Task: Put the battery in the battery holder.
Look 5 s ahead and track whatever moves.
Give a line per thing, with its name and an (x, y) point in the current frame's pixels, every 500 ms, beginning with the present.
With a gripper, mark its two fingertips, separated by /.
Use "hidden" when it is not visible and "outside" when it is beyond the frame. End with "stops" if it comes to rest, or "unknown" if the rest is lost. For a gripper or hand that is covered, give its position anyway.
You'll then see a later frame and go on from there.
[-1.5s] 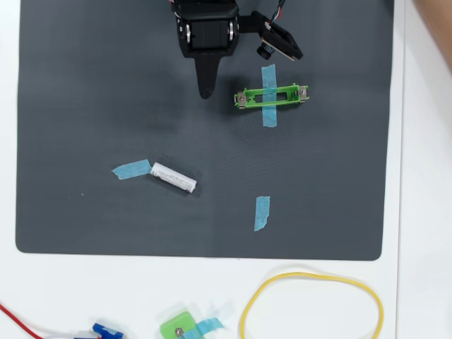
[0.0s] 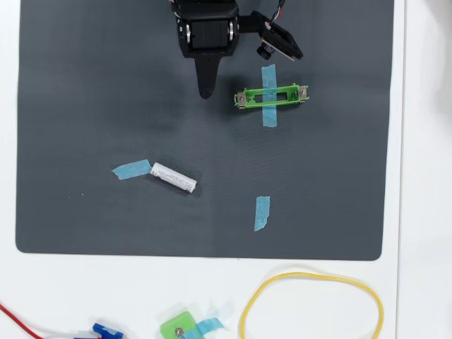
white cylindrical battery: (174, 177) (174, 177) (174, 177) (174, 177) hidden hidden hidden hidden hidden (249, 133) (252, 107)
gripper: (207, 97)/(207, 98) (207, 94)/(207, 94) (209, 127)/(207, 134) (198, 158)/(192, 169) (185, 174)/(179, 186) (183, 162)/(174, 178) (192, 148)/(181, 169) (192, 147)/(181, 168) (193, 145)/(190, 151) (224, 134)/(223, 140) (249, 86)/(249, 92)

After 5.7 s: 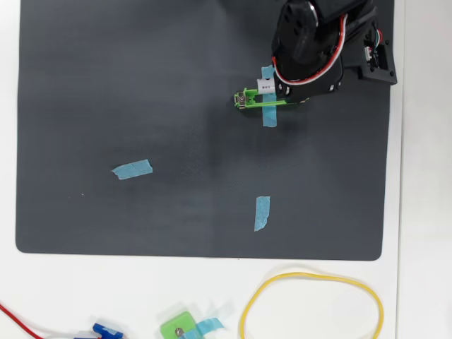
white cylindrical battery: (282, 85) (284, 90) (279, 96) (278, 97) (272, 94) (270, 92) (274, 92) (275, 93) (272, 96) stops
gripper: (278, 67)/(278, 73) (280, 71)/(280, 77) (275, 78)/(275, 84) (274, 78)/(274, 83) (270, 79)/(271, 85) (265, 72)/(265, 77) (270, 69)/(270, 75) (271, 69)/(271, 75) (266, 63)/(268, 93) (267, 64)/(267, 64) (267, 65)/(267, 65)

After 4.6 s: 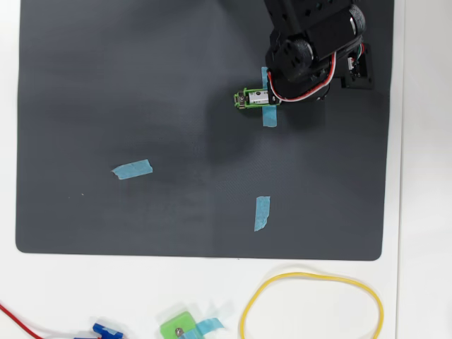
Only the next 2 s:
gripper: (267, 64)/(267, 64) (267, 65)/(267, 65) (263, 63)/(263, 63) (224, 78)/(224, 78) (214, 81)/(214, 81)

